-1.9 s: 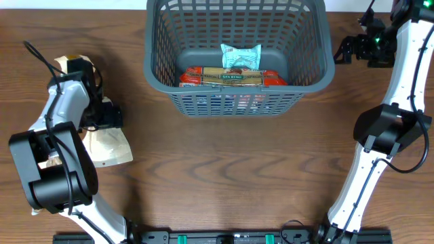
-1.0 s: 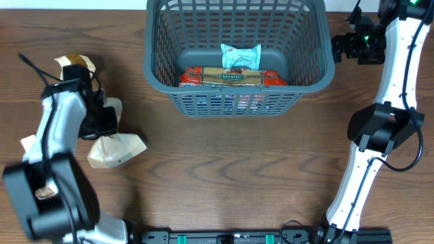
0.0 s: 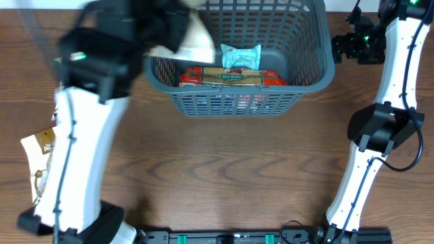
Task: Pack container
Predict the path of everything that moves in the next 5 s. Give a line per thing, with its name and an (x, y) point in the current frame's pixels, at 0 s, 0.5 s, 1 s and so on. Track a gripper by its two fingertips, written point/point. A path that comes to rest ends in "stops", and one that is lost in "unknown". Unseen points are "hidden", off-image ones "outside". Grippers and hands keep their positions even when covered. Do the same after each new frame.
plain cream pouch: (175, 31) (189, 48) (203, 64) (205, 67) stops
crumpled cream and brown snack bag: (73, 85) (73, 85) (73, 85) (73, 85) (73, 85) (73, 85) (73, 85) (73, 85) (75, 85) (79, 87) (79, 41)
robot's left gripper: (185, 7)/(189, 11) (221, 40)/(222, 45) (211, 42)/(216, 60) (178, 3)/(196, 37) (10, 18)/(59, 27) (29, 53)/(65, 55) (50, 67)/(80, 69) (51, 79)/(79, 81) (69, 94)/(84, 95) (82, 97)/(84, 97) (78, 49)/(79, 49)

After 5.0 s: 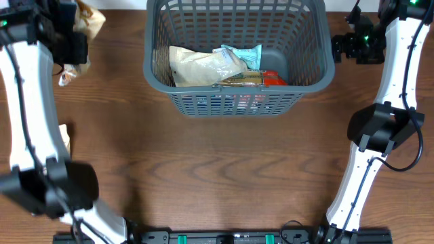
crumpled cream and brown snack bag: (79, 41) (147, 15) (231, 31) (231, 50) (227, 70) stops
robot's left gripper: (78, 49)/(79, 49) (153, 18)/(154, 19) (215, 22)/(215, 23) (218, 45)/(220, 52) (216, 31)/(221, 52) (109, 4)/(143, 37) (4, 81)/(59, 88) (12, 150)/(63, 139) (33, 171)/(74, 158) (35, 177)/(71, 163) (32, 176)/(68, 169)

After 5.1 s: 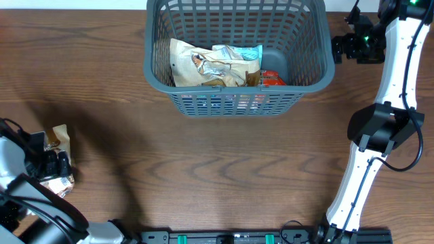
cream and brown snack bag with white label: (49, 167) (49, 167) (51, 164) (69, 132) (122, 85) (175, 38) (222, 28) (229, 47) (233, 53) stops
robot's left gripper: (31, 177)/(66, 170) (42, 179)/(68, 173) (58, 170)/(60, 169) (71, 131)/(74, 131) (69, 65)/(72, 65) outside (236, 26)/(237, 27) (217, 44)/(222, 60) (205, 32)/(216, 59) (71, 10)/(118, 31) (49, 62)/(95, 71)
robot's right gripper: (326, 61)/(355, 63) (326, 61)/(355, 63) (326, 61)/(355, 63) (326, 61)/(355, 63) (326, 61)/(355, 63) (326, 61)/(355, 63) (326, 61)/(355, 63) (326, 61)/(355, 63) (326, 60)/(355, 62) (360, 19)/(402, 17) (358, 36)/(403, 37)

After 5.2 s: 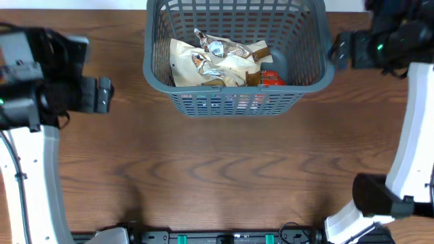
robot's left gripper: (67, 85)/(108, 92) (85, 115)/(124, 121) (84, 116)/(124, 121) (102, 118)/(142, 135) stops
robot's right gripper: (330, 61)/(373, 60) (292, 112)/(331, 108) (298, 134)/(338, 133) (311, 136)/(353, 138) (311, 140)/(353, 142) (311, 140)/(353, 143) (323, 150)/(364, 156) (328, 152)/(367, 161) (337, 150)/(364, 170) (299, 155)/(333, 155) (288, 166)/(321, 157)

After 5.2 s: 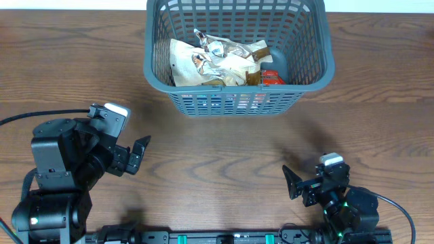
robot's left gripper: (103, 119)/(142, 136) (103, 119)/(142, 136) (103, 119)/(142, 136) (103, 119)/(142, 136) (103, 119)/(142, 136) (103, 119)/(142, 136) (106, 146)/(146, 166) (114, 153)/(154, 170) (111, 136)/(150, 144) (101, 143)/(137, 141) (95, 144)/(132, 139)
robot's right gripper: (287, 167)/(320, 157) (288, 153)/(322, 144) (307, 139)/(343, 138) (314, 136)/(351, 141) stops

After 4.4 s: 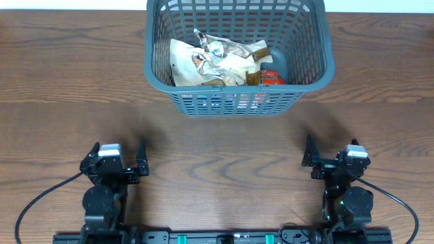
robot's left gripper: (101, 143)/(138, 141) (95, 144)/(132, 139) (104, 141)/(141, 140) (112, 140)/(148, 142) stops

